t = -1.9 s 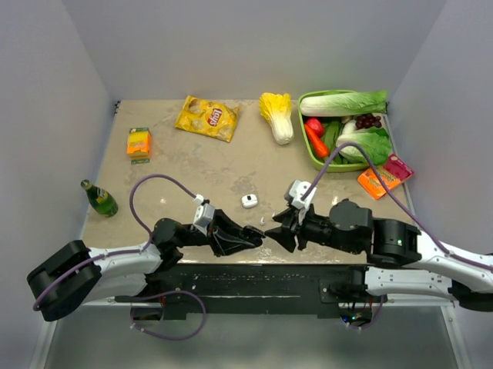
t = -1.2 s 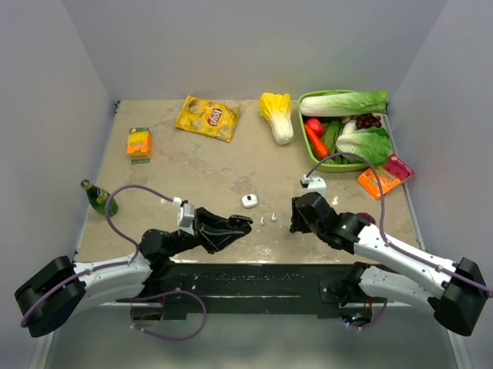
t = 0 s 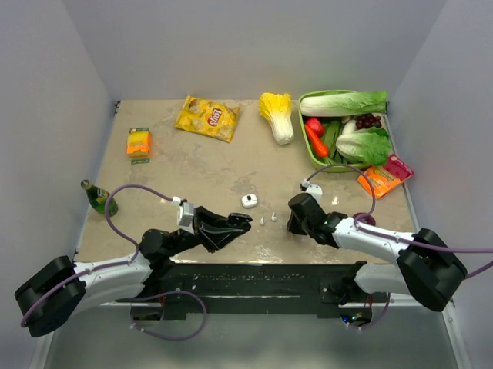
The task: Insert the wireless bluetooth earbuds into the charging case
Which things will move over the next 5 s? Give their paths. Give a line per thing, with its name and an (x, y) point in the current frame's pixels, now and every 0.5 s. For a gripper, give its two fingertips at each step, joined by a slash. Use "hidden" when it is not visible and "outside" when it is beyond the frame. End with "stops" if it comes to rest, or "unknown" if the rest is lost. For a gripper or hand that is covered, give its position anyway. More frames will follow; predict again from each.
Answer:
black earbud charging case: (240, 221) (240, 221) (245, 227) (247, 238) (246, 242) (246, 244) (246, 244) (246, 244) (247, 244) (249, 241) (248, 238)
robot's left gripper: (243, 223)/(244, 230) (243, 223)/(244, 230) (247, 230)/(248, 236) (250, 241)/(250, 248) (252, 246)/(251, 253) (252, 247)/(251, 254) (252, 247)/(251, 254) (252, 247)/(251, 254) (252, 246)/(251, 254) (253, 244)/(252, 251) (251, 238)/(251, 246)
robot's right gripper: (289, 224)/(292, 224) (287, 206)/(287, 206) (272, 219)/(272, 219) (261, 234)/(261, 234) (250, 245)/(250, 245) (246, 245)/(246, 245) (245, 240)/(245, 240) (242, 243)/(242, 243) (241, 244)/(243, 239) (251, 223)/(256, 214) (252, 222)/(256, 218)

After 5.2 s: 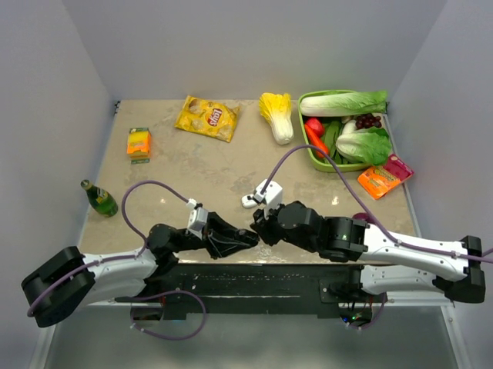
black earbud charging case: (247, 237) (246, 220) (226, 186) (219, 181) stops
robot's left gripper: (251, 237)/(251, 245) (248, 218)/(251, 223) (225, 185)/(230, 184) (217, 181)/(227, 179) (193, 182)/(208, 176) (210, 206)/(226, 200) (225, 208)/(227, 208) (219, 215)/(221, 214) (219, 216)/(223, 215) stops
robot's right gripper: (251, 225)/(254, 221) (259, 218)/(267, 212) (256, 222)/(274, 213) (253, 223)/(274, 212) (257, 221)/(278, 211) (264, 217)/(282, 210) (267, 207)/(267, 207) (259, 208)/(259, 208) (260, 200)/(260, 200) (261, 186)/(262, 186) (240, 189)/(253, 185)

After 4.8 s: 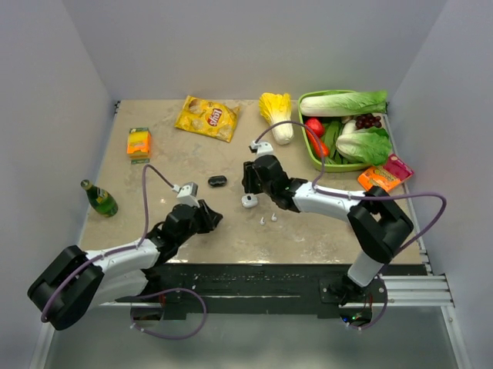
robot's left gripper: (217, 216)/(221, 215) (215, 218)/(220, 217) (215, 219)/(219, 218) (215, 220)/(220, 219) (215, 221)/(220, 221) (214, 219)/(218, 218) (212, 219)/(217, 219) (212, 220)/(217, 220) (206, 219)/(225, 215) (215, 207)/(233, 204) (229, 184)/(254, 187)
robot's right gripper: (244, 182)/(252, 180) (247, 194)/(255, 192) (259, 206)/(259, 206) (256, 201)/(256, 201) (254, 190)/(260, 189) (226, 202)/(226, 202) (236, 205)/(236, 205) (243, 200)/(243, 200) (250, 190)/(256, 188) (261, 184)/(275, 180) (274, 189)/(288, 184)

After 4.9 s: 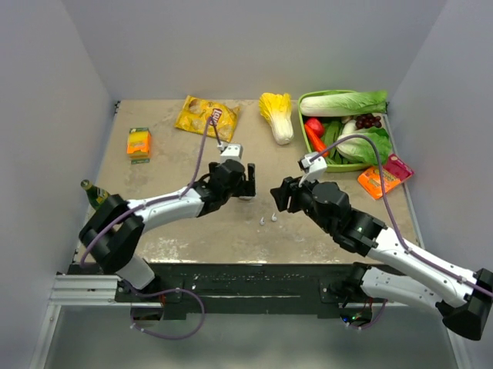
white earbud charging case: (245, 193) hidden hidden hidden hidden hidden (236, 221) (238, 221) (243, 221) stops
robot's left gripper: (227, 182)/(252, 184) (231, 190)/(255, 195) (234, 190)/(255, 195) (237, 191)/(255, 195) (239, 191)/(253, 195) (235, 191)/(249, 195) (228, 206)/(239, 216) (240, 216)/(248, 230) (242, 213)/(250, 229) stops
robot's right gripper: (272, 189)/(286, 184) (275, 191)/(289, 186) (275, 191)/(289, 186) (275, 192)/(289, 186) (275, 192)/(289, 187) (278, 186)/(293, 182) (267, 187)/(285, 180) (252, 207)/(267, 196) (243, 217)/(257, 206) stops

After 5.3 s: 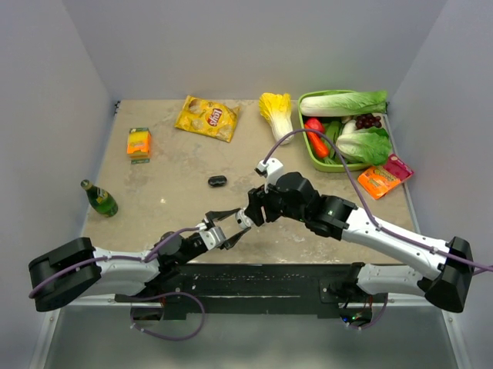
white earbud charging case: (244, 219) (244, 217) (243, 215) (242, 214) (242, 212) (247, 207) (251, 208) (251, 219) (251, 226) stops
robot's left gripper: (242, 210)/(251, 226) (241, 209)/(250, 224) (239, 207)/(249, 222) (238, 205)/(248, 221) (237, 205)/(248, 220) (235, 191)/(255, 216) (242, 193)/(259, 219) (253, 214)/(258, 238) (257, 227)/(258, 240) stops
robot's right gripper: (246, 211)/(260, 201) (247, 207)/(260, 198) (245, 207)/(253, 203) (244, 209)/(250, 206) (247, 209)/(248, 208) (253, 200)/(255, 198) (260, 201)/(262, 199) (254, 219)/(255, 216) stops

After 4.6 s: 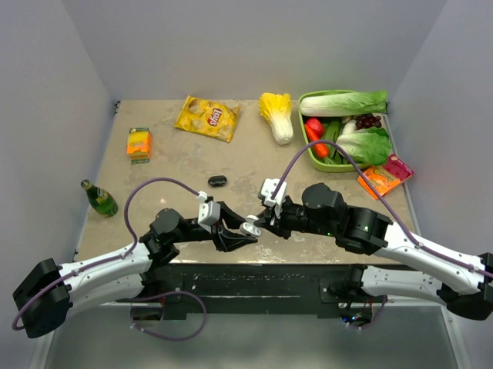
white earbud charging case: (251, 226) (251, 226) (249, 226) (240, 224) (228, 220) stops
robot's left gripper: (257, 226)/(257, 239) (257, 229)/(257, 237) (255, 229)/(255, 237) (244, 228)/(246, 236) (233, 220)/(235, 229) stops
robot's right gripper: (255, 221)/(256, 218) (255, 221)/(256, 218) (252, 225)/(257, 211) (269, 195)/(289, 181) (277, 214)/(282, 212) (267, 221)/(270, 219) (267, 225)/(267, 225) (261, 224)/(262, 224) (254, 211)/(254, 211) (253, 202)/(253, 202) (258, 217)/(258, 217)

